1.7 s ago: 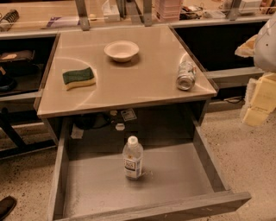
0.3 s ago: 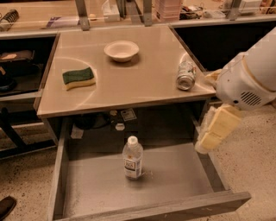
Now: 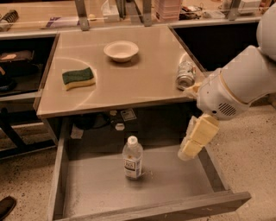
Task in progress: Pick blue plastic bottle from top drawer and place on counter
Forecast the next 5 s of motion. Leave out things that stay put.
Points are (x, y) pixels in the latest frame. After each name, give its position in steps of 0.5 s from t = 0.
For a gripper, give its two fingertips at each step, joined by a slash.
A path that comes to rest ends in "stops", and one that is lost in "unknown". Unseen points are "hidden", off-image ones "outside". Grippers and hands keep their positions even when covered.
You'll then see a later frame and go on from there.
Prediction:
robot gripper with yellow fingers: (182, 157)/(184, 92) (179, 160)/(182, 95) (166, 167)/(172, 104) (152, 173)/(161, 114) (147, 175)/(157, 117) (137, 176)/(149, 122) (127, 177)/(141, 126) (128, 179)/(140, 126) (124, 180)/(135, 129) (122, 172)/(132, 136) (121, 165)/(128, 142)

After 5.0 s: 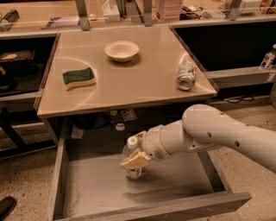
clear plastic bottle with white cap: (133, 158) (133, 153) (133, 148) (133, 137) (135, 114) (138, 93) (137, 77) (135, 65) (133, 61) stops
robot gripper with yellow fingers: (121, 165)/(128, 142) (120, 158)/(127, 136) (118, 152)/(126, 129) (117, 140)/(125, 117) (120, 116)/(128, 93) (123, 94)/(131, 71) (122, 76)/(131, 55) (121, 63)/(130, 43) (120, 58)/(128, 40) stops

